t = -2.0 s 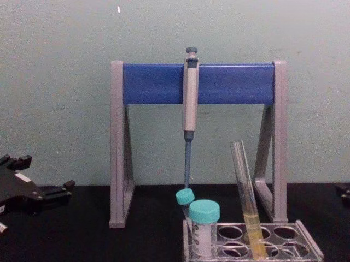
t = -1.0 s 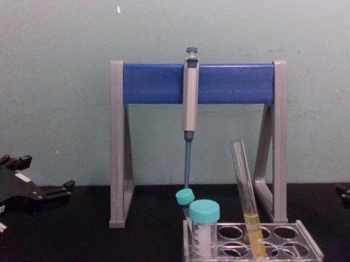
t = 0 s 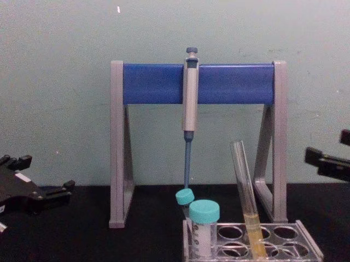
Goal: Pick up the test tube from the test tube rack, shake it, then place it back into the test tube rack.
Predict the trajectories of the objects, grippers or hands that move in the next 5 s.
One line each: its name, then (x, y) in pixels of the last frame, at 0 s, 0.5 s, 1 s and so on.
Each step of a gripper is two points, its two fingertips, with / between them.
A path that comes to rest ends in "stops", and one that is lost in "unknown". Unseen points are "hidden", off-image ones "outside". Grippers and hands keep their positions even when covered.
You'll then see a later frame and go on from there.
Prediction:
glass test tube with yellow liquid: (248, 202) (248, 202) (248, 202) (248, 202) (248, 202) (248, 202) (249, 202) (250, 201) (251, 199) (257, 174) (263, 145)
robot's right gripper: (310, 154)/(346, 136) (263, 172)/(293, 150) (235, 183)/(265, 162) (229, 182)/(259, 162) (225, 182)/(255, 163) (226, 182)/(255, 164) (231, 178)/(248, 166) (238, 174)/(245, 170) (239, 174)/(245, 170) (248, 135)/(255, 132) (274, 76)/(281, 74)

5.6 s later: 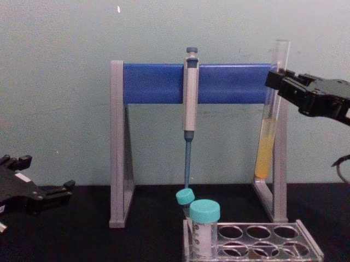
glass test tube with yellow liquid: (272, 109) (284, 120) (296, 130) (279, 109) (257, 114) (275, 118) (276, 112) (260, 119) (289, 127) (280, 115) (266, 114)
robot's right gripper: (271, 77)/(278, 75) (256, 78)/(263, 76) (292, 95)/(298, 92) (276, 77)/(283, 74) (258, 76)/(263, 76) (287, 92)/(292, 90) (271, 77)/(278, 74) (255, 82)/(260, 82) (290, 93)/(295, 90) (271, 78)/(278, 76) (265, 76)/(270, 75)

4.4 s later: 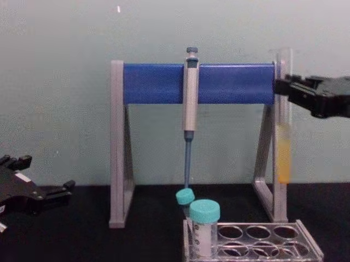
glass test tube with yellow liquid: (284, 116) (270, 114) (277, 120) (276, 133) (269, 148) (262, 165) (256, 179) (254, 192) (253, 198) (253, 200) (253, 201)
robot's right gripper: (279, 84)/(286, 81) (260, 71)/(266, 71) (280, 87)/(286, 85) (273, 94)/(279, 91) (266, 114)/(271, 111) (258, 132)/(263, 128) (249, 145)/(255, 142) (246, 160)/(251, 155) (244, 169)/(250, 164) (244, 174)/(249, 169) (243, 175)/(249, 170)

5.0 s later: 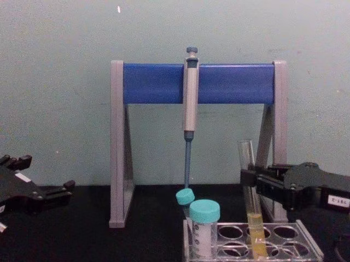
robot's right gripper: (243, 175)/(249, 170) (241, 176)/(250, 168) (234, 181)/(255, 163) (237, 169)/(262, 149) (300, 104)/(341, 91) (324, 169)/outside (322, 187)/outside stops

